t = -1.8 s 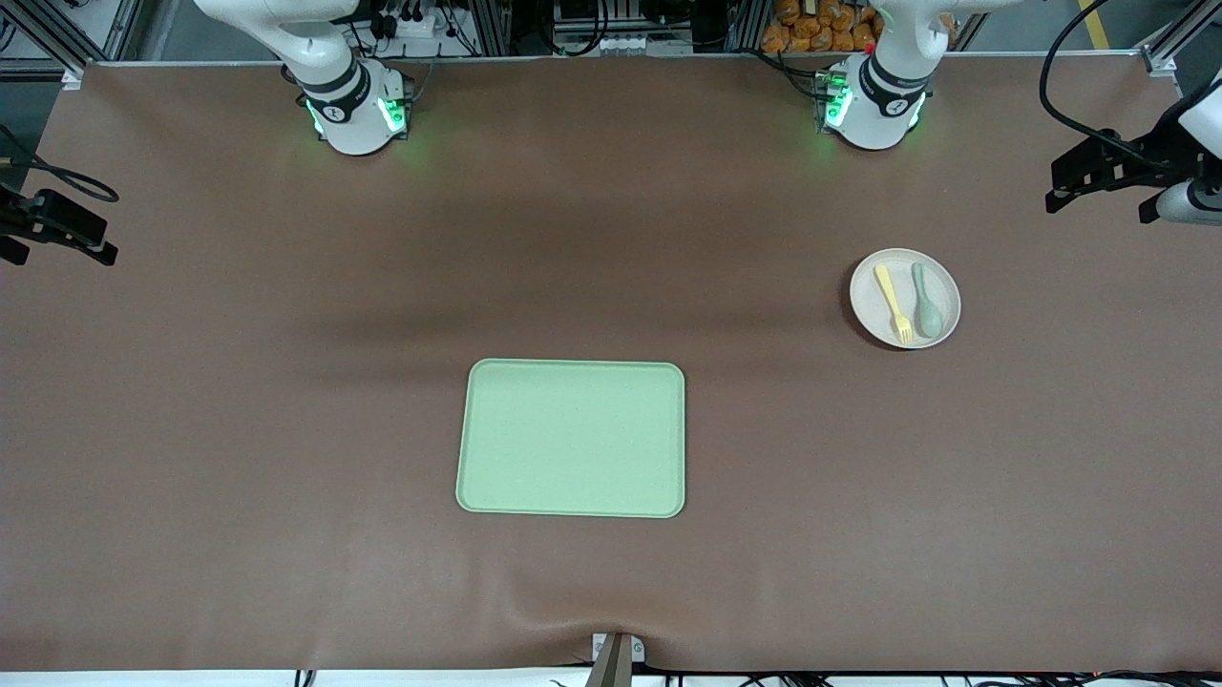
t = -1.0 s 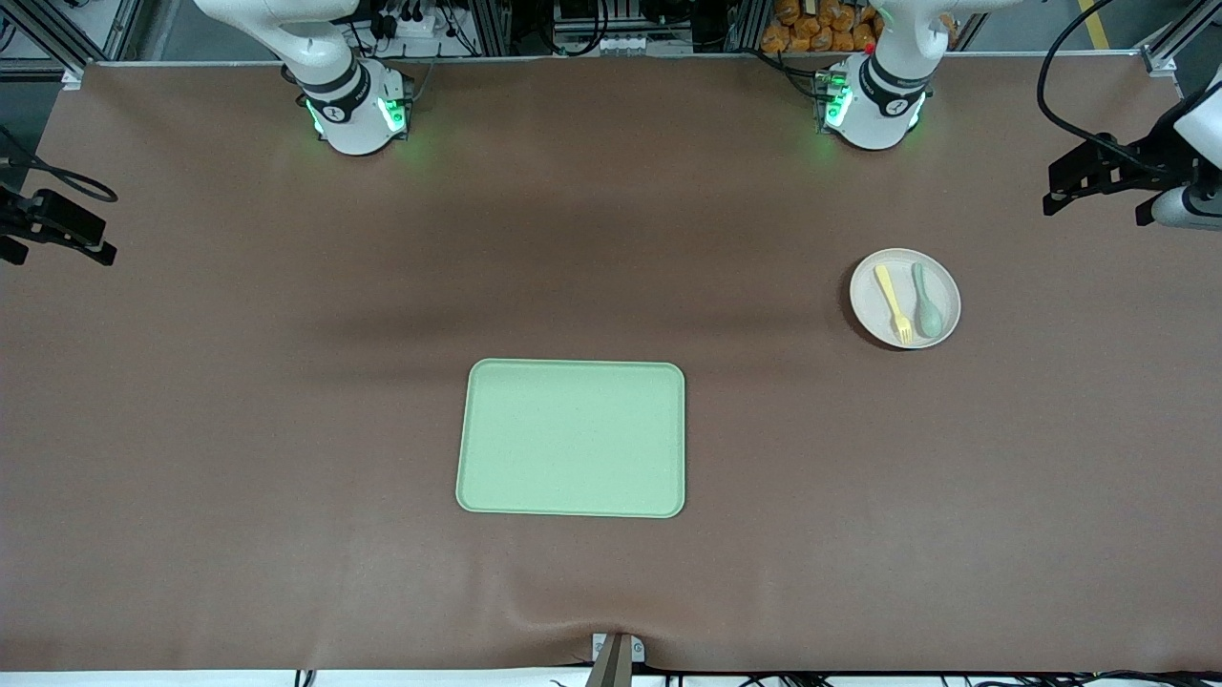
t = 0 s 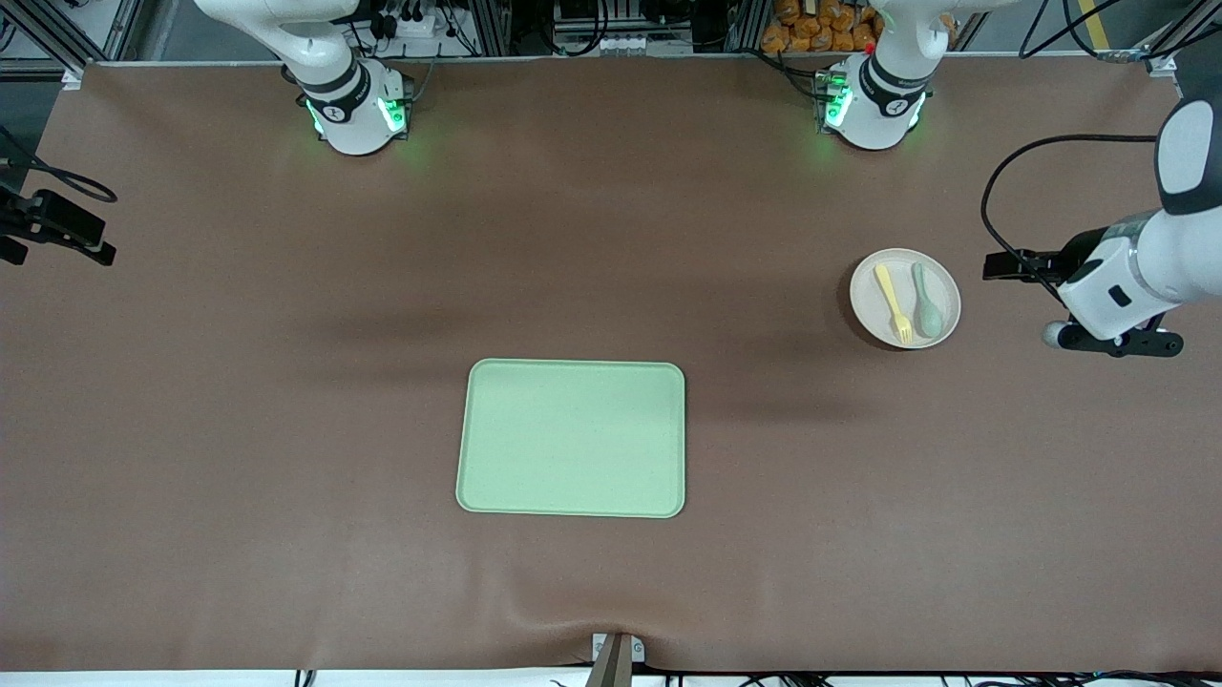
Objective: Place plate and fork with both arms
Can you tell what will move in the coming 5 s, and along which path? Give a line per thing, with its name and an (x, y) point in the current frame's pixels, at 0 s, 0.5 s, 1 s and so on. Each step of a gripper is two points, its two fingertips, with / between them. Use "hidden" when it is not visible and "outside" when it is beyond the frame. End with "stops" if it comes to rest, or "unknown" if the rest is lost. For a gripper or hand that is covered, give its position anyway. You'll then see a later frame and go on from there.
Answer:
robot's left gripper: (987, 273)/(1054, 278) (984, 305)/(1043, 305) (972, 316)/(1024, 317) (961, 309)/(1009, 310) (953, 300)/(998, 303) (952, 297)/(996, 302) (944, 298)/(988, 303) (938, 299)/(980, 305) (945, 302)/(961, 304) (948, 303)/(953, 304) (952, 319)/(955, 319)

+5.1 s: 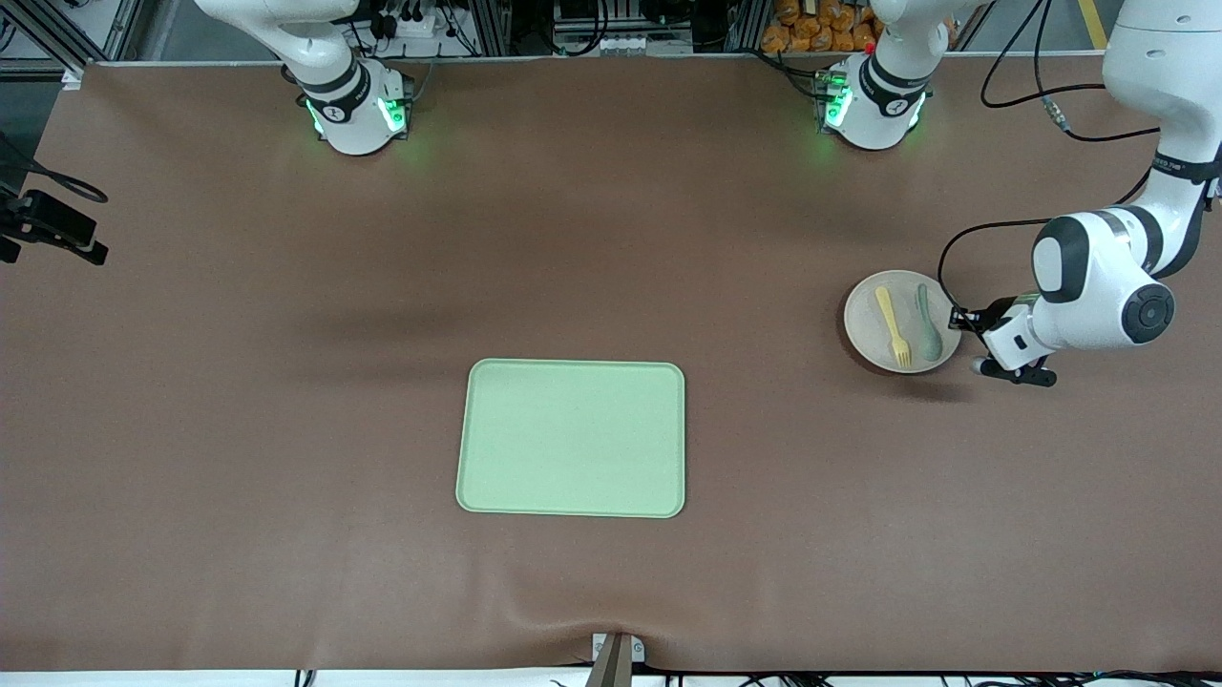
round beige plate: (903, 321) (890, 347) (850, 366) (766, 379) (684, 381) (651, 401) (632, 416) (622, 420) (617, 419) stops
yellow fork: (894, 326) (883, 353) (841, 371) (758, 383) (674, 387) (644, 405) (627, 419) (618, 421) (613, 420) stops
pale green spoon: (928, 322) (917, 347) (877, 369) (796, 381) (711, 387) (679, 406) (660, 421) (649, 425) (643, 425) stops
robot's left gripper: (951, 325)/(954, 325) (945, 343)/(947, 344) (908, 370)/(911, 371) (820, 383)/(823, 384) (731, 389)/(733, 390) (698, 412)/(700, 414) (683, 430)/(685, 432) (668, 428)/(671, 430) (655, 427)/(663, 430) (642, 424)/(675, 439) (659, 423)/(706, 443)
robot's right gripper: (18, 255)/(101, 257) (18, 255)/(101, 257) (18, 255)/(101, 257) (18, 255)/(101, 257) (19, 255)/(101, 257) (19, 255)/(102, 257) (20, 256)/(103, 258) (20, 256)/(103, 258) (25, 261)/(107, 263) (44, 274)/(123, 276) (117, 302)/(191, 296)

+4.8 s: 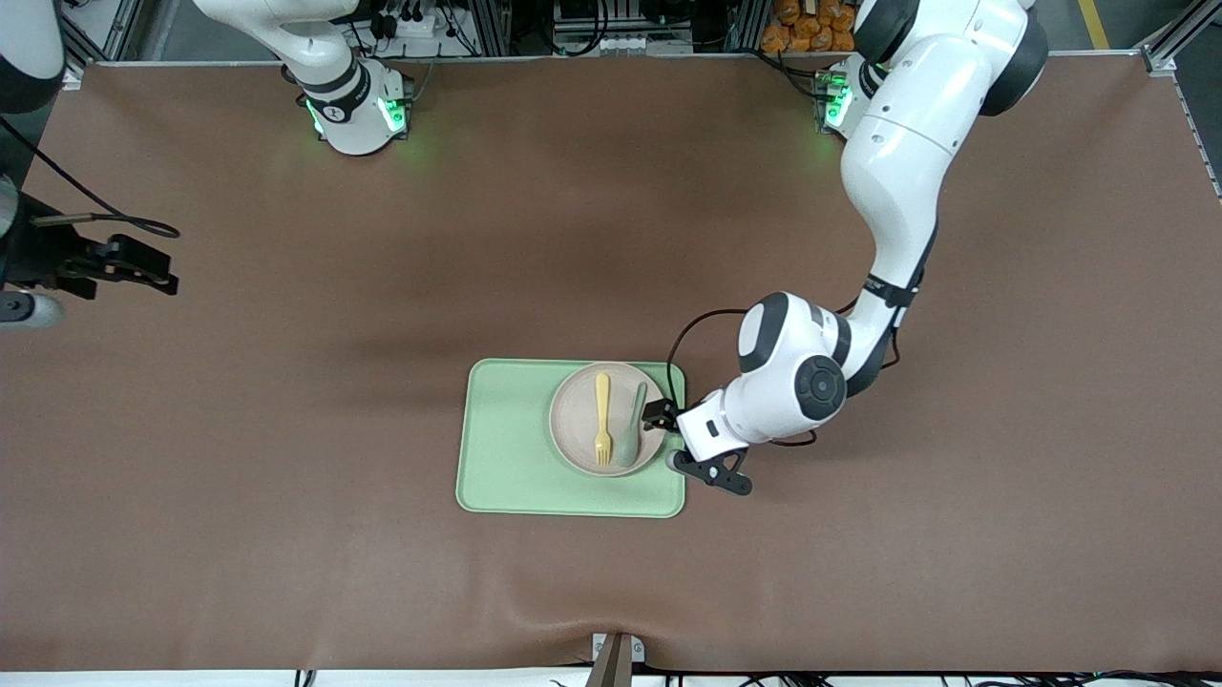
robot's left gripper: (645, 425)/(691, 444) (708, 417)/(756, 436) (818, 385)/(873, 400) (918, 356)/(975, 363) (1004, 313)/(1073, 319) (1068, 236)/(1151, 241) (1072, 210)/(1157, 215) (1051, 211)/(1135, 211) (1044, 217)/(1126, 216) stops
robot's right gripper: (94, 291)/(170, 287) (172, 347)/(241, 338) (295, 400)/(356, 392) (421, 447)/(479, 440) (527, 450)/(576, 440) (563, 431)/(602, 421) (570, 423)/(603, 414) (575, 411)/(605, 404) (577, 406)/(608, 400) (587, 400)/(616, 393) (600, 397)/(611, 395)

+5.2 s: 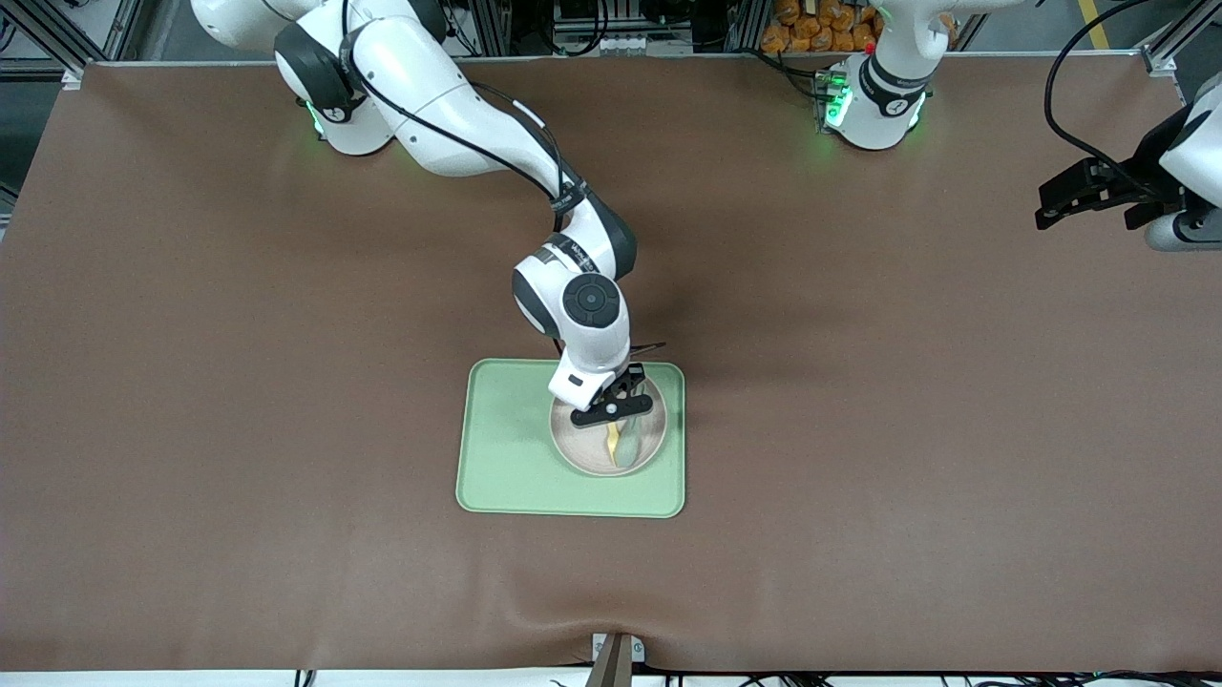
yellow fork: (613, 418) (599, 419) (564, 426) (520, 440) (510, 436) (519, 429) stops
robot's right gripper: (598, 398)/(610, 396) (585, 394)/(597, 392) (554, 400)/(566, 399) (510, 415)/(523, 415) (500, 409)/(512, 408) (510, 404)/(523, 403) (510, 404)/(523, 403) (509, 403)/(524, 403) (494, 407)/(544, 404) (440, 422)/(500, 422) (292, 412)/(358, 420)

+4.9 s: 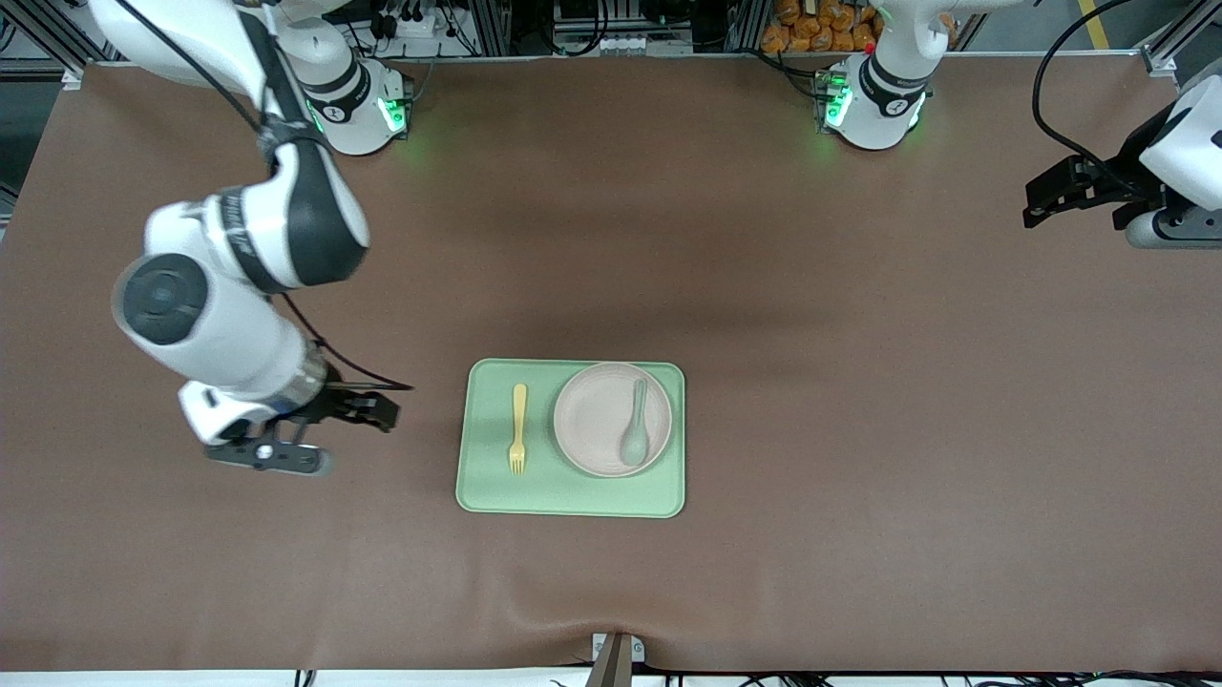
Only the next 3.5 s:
robot's right gripper: (319, 416)/(383, 424) (175, 390)/(246, 392) (54, 333)/(134, 330) (68, 291)/(144, 289) (61, 295)/(139, 289) (39, 279)/(124, 273) (22, 275)/(111, 268) (15, 275)/(106, 265)

